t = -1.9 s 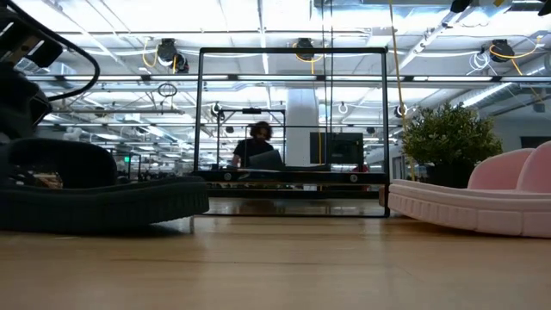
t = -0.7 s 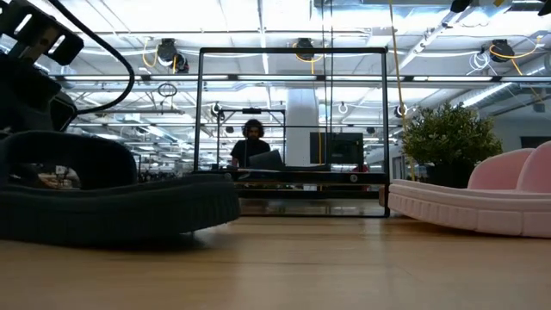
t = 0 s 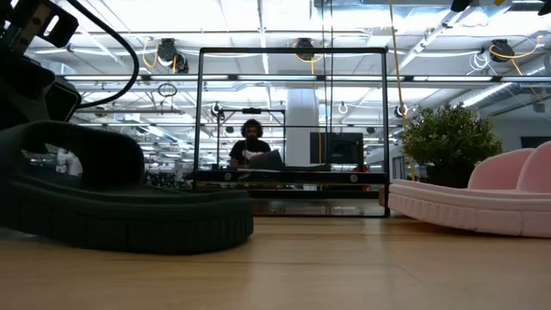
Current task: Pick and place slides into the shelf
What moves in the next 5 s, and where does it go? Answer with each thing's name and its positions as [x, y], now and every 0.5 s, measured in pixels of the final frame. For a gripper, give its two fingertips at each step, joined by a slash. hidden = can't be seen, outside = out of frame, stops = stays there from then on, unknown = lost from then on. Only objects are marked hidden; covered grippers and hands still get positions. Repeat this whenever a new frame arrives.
black slide sandal: [117, 195] [111, 179] [86, 104] [97, 27] [164, 8] [223, 58] [272, 93] [287, 122] [267, 143] [270, 152] [277, 159]
robot's left gripper: [36, 139]/[41, 131] [43, 122]/[43, 121] [16, 34]/[16, 34] outside outside [200, 12]/[200, 12] [258, 81]/[258, 81] [269, 98]/[269, 98] [247, 116]/[247, 116] [249, 127]/[249, 127] [257, 144]/[257, 144]

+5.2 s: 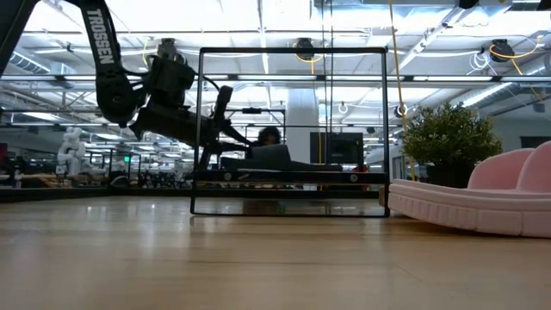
black metal shelf: [289, 133] [289, 133] [280, 133] [272, 134] [269, 135] [269, 135] [284, 135] stops
robot's left gripper: [255, 145]/[255, 145] [254, 148]/[254, 148] [260, 153]/[260, 153] [254, 157]/[254, 157] [258, 152]/[258, 152] [257, 154]/[257, 154] [262, 153]/[262, 153] [262, 155]/[263, 154] [260, 157]/[264, 150] [258, 152]/[260, 147] [245, 139]/[246, 137]

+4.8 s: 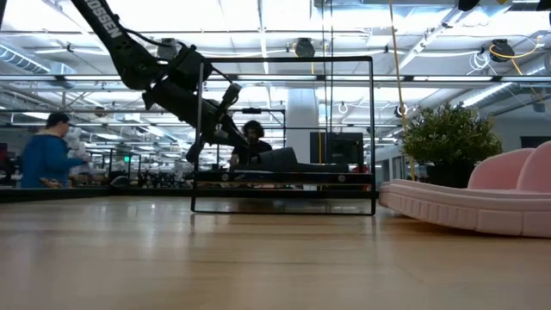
robot's left gripper: [248, 145]/[249, 144] [221, 142]/[221, 142] [219, 163]/[222, 161] [231, 165]/[233, 163] [230, 164]/[232, 161] [229, 169]/[232, 166] [230, 165]/[232, 163] [231, 166]/[234, 163] [229, 163]/[233, 159] [226, 168]/[235, 157] [227, 168]/[237, 157]

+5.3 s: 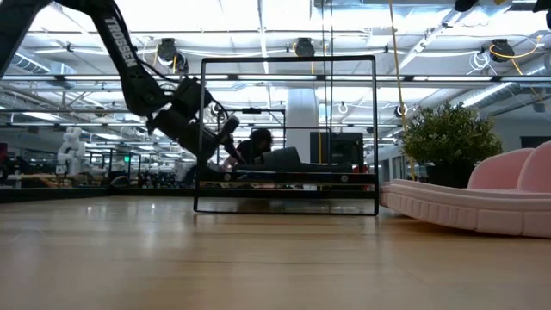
robot's left gripper: [236, 176]/[246, 164] [241, 175]/[251, 162] [241, 172]/[243, 170] [241, 167]/[242, 166] [244, 164]/[244, 163] [246, 163]/[246, 162] [245, 168]/[247, 165] [242, 171]/[246, 165] [240, 174]/[249, 162] [234, 175]/[243, 162] [231, 178]/[241, 165]

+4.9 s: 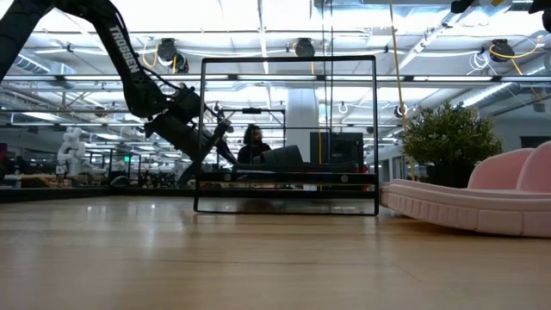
robot's left gripper: [230, 179]/[240, 166] [238, 173]/[248, 159] [244, 170]/[254, 155] [237, 172]/[246, 158] [229, 137]/[235, 121] [178, 91]/[188, 74] [153, 78]/[164, 61] [150, 71]/[161, 52] stops
robot's right gripper: outside outside outside outside outside outside outside outside outside/[507, 9] outside outside

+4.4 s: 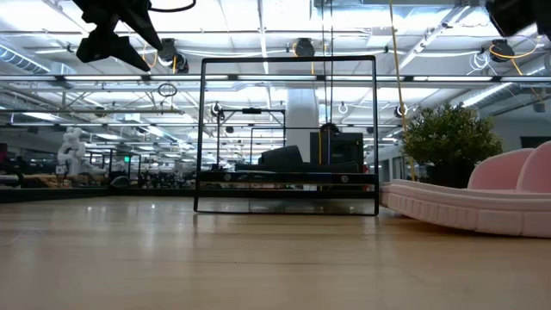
black metal shelf: [287, 135] [287, 135] [287, 135] [281, 135] [272, 134] [264, 134] [260, 133] [259, 133] [255, 133] stops
pink slide sandal: [482, 185] [482, 185] [482, 185] [478, 186] [473, 185] [469, 178] [470, 153] [444, 50] [405, 21] [380, 35] [326, 75]
pink slide sandal: [485, 201] [485, 201] [485, 201] [482, 201] [477, 202] [474, 202] stops
robot's left gripper: [149, 69]/[161, 51] [150, 70]/[162, 52] [150, 70]/[161, 52] [150, 70]/[161, 52] [150, 70]/[161, 52] [150, 70]/[161, 52] [150, 69]/[161, 51] [150, 69]/[160, 51] [146, 66]/[156, 45] [117, 83]/[125, 63] [119, 83]/[128, 63]
robot's right gripper: [549, 27]/outside outside outside [546, 153]/outside [539, 149]/outside [548, 154]/[549, 155] [525, 85]/[526, 85] outside outside outside [360, 38]/[360, 38]

